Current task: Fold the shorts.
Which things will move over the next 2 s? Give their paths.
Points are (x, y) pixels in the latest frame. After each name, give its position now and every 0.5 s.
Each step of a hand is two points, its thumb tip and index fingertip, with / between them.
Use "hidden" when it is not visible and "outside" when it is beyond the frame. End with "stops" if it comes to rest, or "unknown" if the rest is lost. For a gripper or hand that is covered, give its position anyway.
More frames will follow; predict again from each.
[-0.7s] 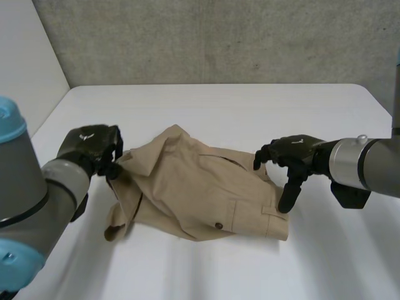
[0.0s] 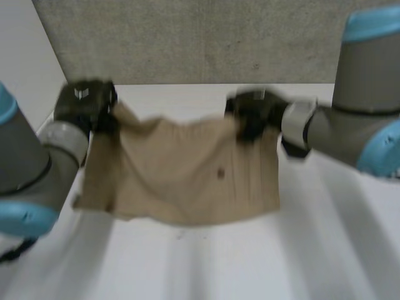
khaki shorts: (182, 170) (181, 31) (199, 136) (205, 162) (202, 157)
left black-gloved robot hand: (116, 125)/(114, 107) outside (116, 160)/(118, 138) (132, 202)/(141, 168) (133, 192)/(138, 158)
right black-gloved robot hand: (242, 138)/(228, 116) outside (252, 170)/(239, 152) (251, 208)/(238, 192) (260, 182)/(247, 166)

